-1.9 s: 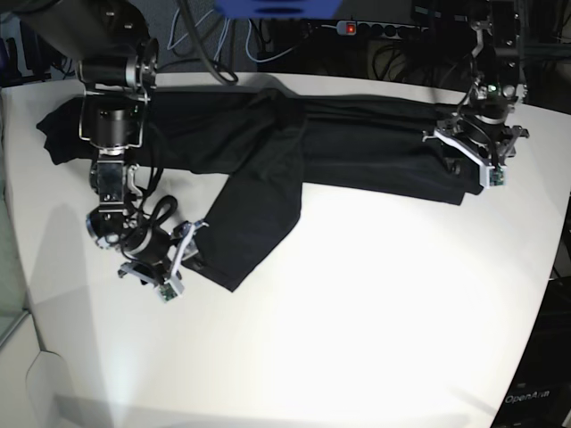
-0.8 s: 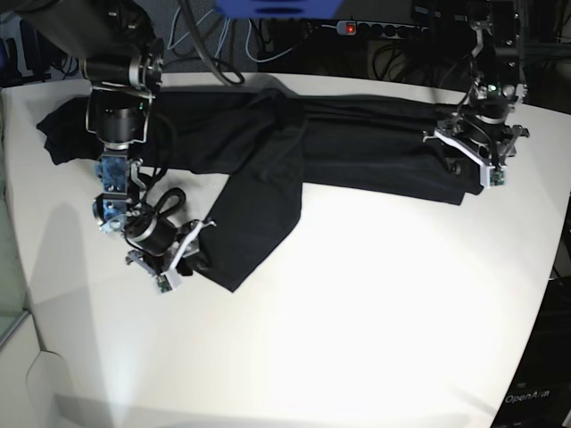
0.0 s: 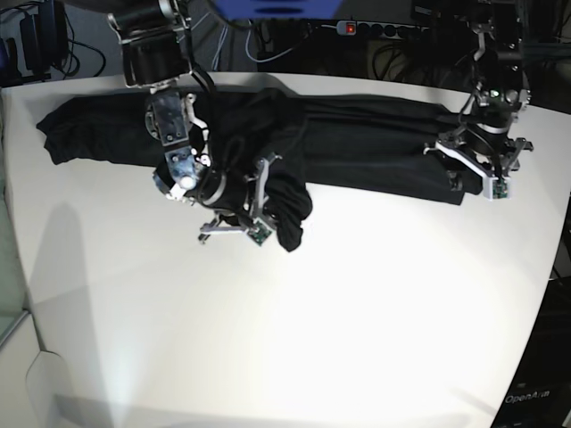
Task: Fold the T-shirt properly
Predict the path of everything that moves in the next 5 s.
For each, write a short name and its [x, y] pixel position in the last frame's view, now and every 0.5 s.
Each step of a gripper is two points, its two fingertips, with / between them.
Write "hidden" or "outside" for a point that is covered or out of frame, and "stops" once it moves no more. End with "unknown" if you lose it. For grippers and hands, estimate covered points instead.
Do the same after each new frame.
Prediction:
robot's left gripper: [479, 182]/[453, 183] [480, 187]/[453, 188] [503, 198]/[476, 200] [535, 168]/[510, 172] [524, 161]/[498, 162] [524, 157]/[498, 158] [531, 157]/[505, 156] [547, 157]/[522, 157] [548, 161]/[522, 162] [535, 174]/[508, 174] [513, 190]/[485, 187]
robot's right gripper: [277, 212]/[275, 214] [327, 221]/[326, 224] [365, 179]/[363, 182] [384, 170]/[383, 173] [408, 169]/[407, 172] [431, 190]/[429, 192] [454, 175]/[453, 177] [456, 186]/[455, 188] [461, 177]/[459, 179] stops

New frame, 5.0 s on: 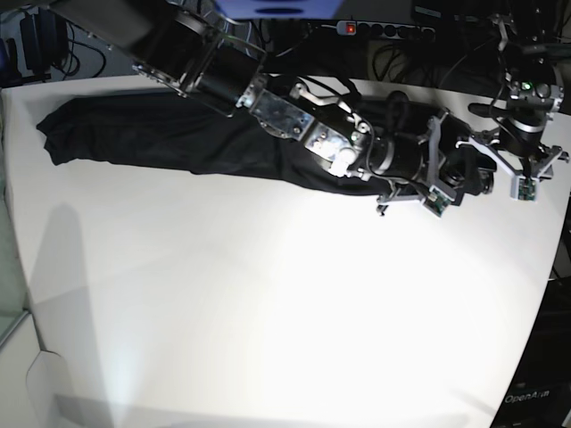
robot's left gripper: [513, 190]/[485, 187] [521, 186]/[494, 182] [505, 178]/[478, 171] [464, 187]/[438, 176] [446, 172]/[421, 159] [463, 167]/[437, 156] [458, 158]/[433, 147] [446, 150]/[445, 150] [471, 167]/[470, 167] [481, 163]/[481, 163] [496, 159]/[496, 159]
robot's right gripper: [458, 175]/[456, 177] [468, 169]/[455, 186] [374, 212]/[358, 227] [305, 229]/[288, 241] [314, 221]/[297, 234] [318, 221]/[301, 234] [318, 219]/[301, 231] [319, 217]/[302, 229] stops

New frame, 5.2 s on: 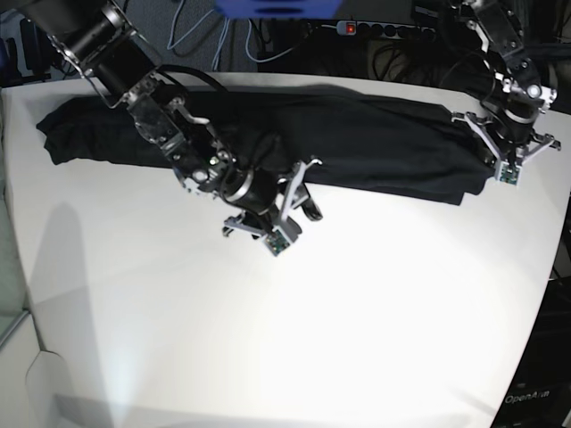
black long-sleeved T-shirt: [271, 140] [271, 140] [271, 140] [271, 140] [271, 140] [271, 141] [272, 144] [273, 150] stops
robot's left gripper: [494, 160]/[493, 160] [502, 162]/[485, 158] [526, 166]/[508, 164] [523, 168]/[486, 164] [515, 167]/[484, 164] [488, 168]/[458, 163] [475, 169]/[446, 165] [491, 163]/[461, 160] [499, 164]/[460, 161] [486, 175]/[446, 170] [499, 169]/[460, 167]
robot's right gripper: [319, 213]/[303, 225] [319, 213]/[302, 226] [274, 251]/[255, 263] [144, 220]/[119, 226] [71, 166]/[63, 166] [76, 150]/[70, 148] [84, 181]/[78, 179] [79, 198]/[73, 196] [84, 199]/[78, 198] stops

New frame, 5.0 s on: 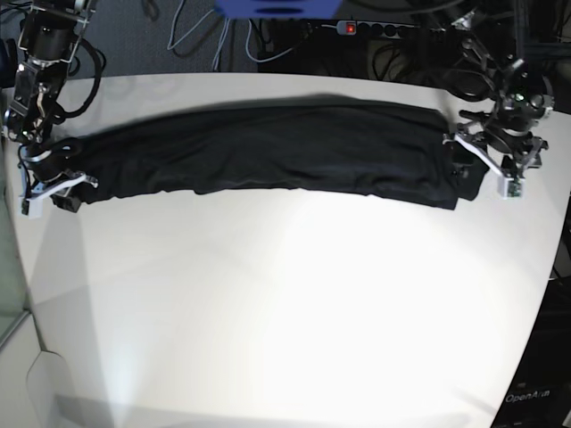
black long-sleeved T-shirt: [273, 152] [273, 152] [273, 152] [273, 152] [273, 152] [272, 152] [271, 152] [268, 151] [266, 150] [262, 146] [251, 149]
robot's left gripper: [499, 169]/[460, 167] [505, 166]/[469, 168] [502, 166]/[466, 167] [482, 175]/[446, 172] [475, 172]/[440, 171] [467, 164]/[432, 163] [442, 163]/[411, 161] [420, 157]/[414, 157] [419, 158]/[413, 158] [440, 163]/[432, 162] [393, 182]/[385, 178]

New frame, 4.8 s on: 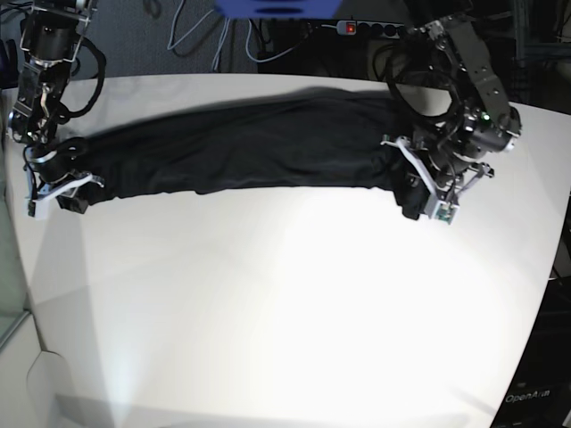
black long-sleeved T-shirt: [257, 148] [241, 150] [228, 151] [214, 152] [209, 152] [208, 153] [207, 153] [206, 153] stops
robot's left gripper: [413, 175]/[406, 173] [367, 186]/[359, 182] [304, 184]/[297, 178] [235, 192]/[228, 186] [222, 176]/[216, 170] [212, 167]/[205, 161] [207, 169]/[199, 166] [211, 168]/[203, 166] [200, 172]/[191, 169] [192, 166]/[183, 163] [208, 174]/[166, 158]

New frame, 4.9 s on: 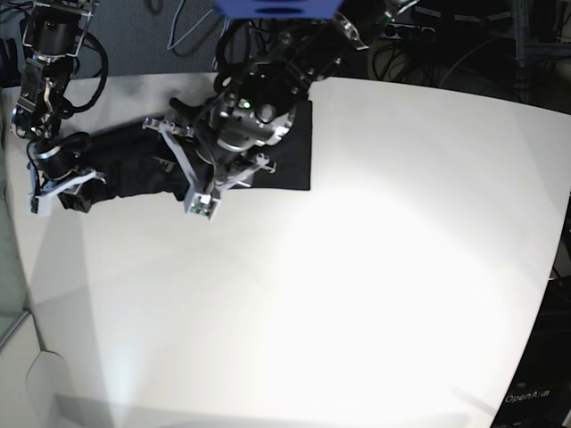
black long-sleeved T-shirt: [202, 152] [202, 152] [202, 152] [203, 156] [219, 164] [244, 168] [252, 163] stops
robot's left gripper: [205, 172]/[170, 158] [215, 174]/[173, 158] [259, 171]/[258, 171] [273, 158]/[273, 158] [307, 179]/[307, 179] [357, 178]/[357, 178] [363, 188]/[362, 188] [322, 191]/[322, 191] [319, 177]/[319, 176] [283, 168]/[283, 168] [238, 166]/[238, 166]
robot's right gripper: [97, 196]/[91, 195] [97, 196]/[91, 195] [99, 196]/[93, 195] [100, 197]/[94, 195] [109, 187]/[102, 187] [116, 186]/[108, 186] [116, 184]/[109, 184] stops

